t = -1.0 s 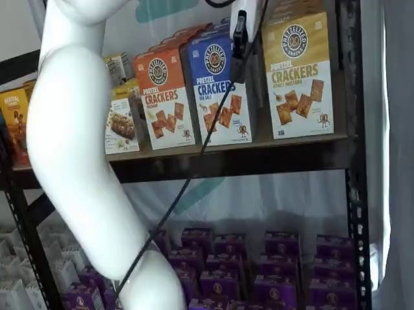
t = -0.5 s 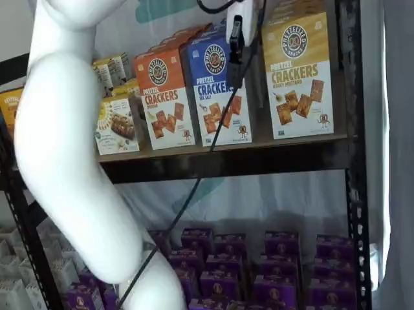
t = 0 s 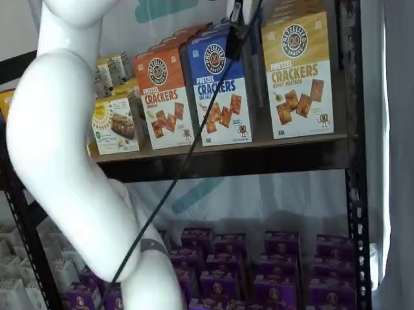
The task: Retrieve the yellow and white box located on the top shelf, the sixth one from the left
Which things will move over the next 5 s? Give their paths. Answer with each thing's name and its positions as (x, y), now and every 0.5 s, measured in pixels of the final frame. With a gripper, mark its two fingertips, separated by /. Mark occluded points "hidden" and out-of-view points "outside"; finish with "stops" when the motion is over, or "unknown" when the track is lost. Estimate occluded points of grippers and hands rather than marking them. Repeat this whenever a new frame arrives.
robot gripper: (232, 60)/(245, 52) (248, 40)/(257, 35) (262, 39)/(270, 34) (270, 37)/(279, 34) (277, 46)/(284, 41) (279, 51)/(287, 46) (279, 55)/(286, 50) (279, 56)/(286, 52) (279, 56)/(286, 52) (279, 54)/(286, 50) (276, 52)/(283, 48)

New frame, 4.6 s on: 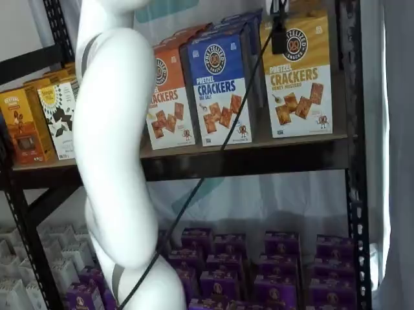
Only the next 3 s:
yellow and white pretzel cracker box: (298, 77) (295, 78) (292, 80) (286, 84) (265, 97) (244, 106) (234, 110)
robot gripper: (279, 54)/(286, 50) (275, 52)/(282, 48) (271, 50)/(279, 46) (264, 51)/(272, 47) (244, 64)/(253, 59) (223, 73)/(233, 66) (212, 76)/(223, 69)

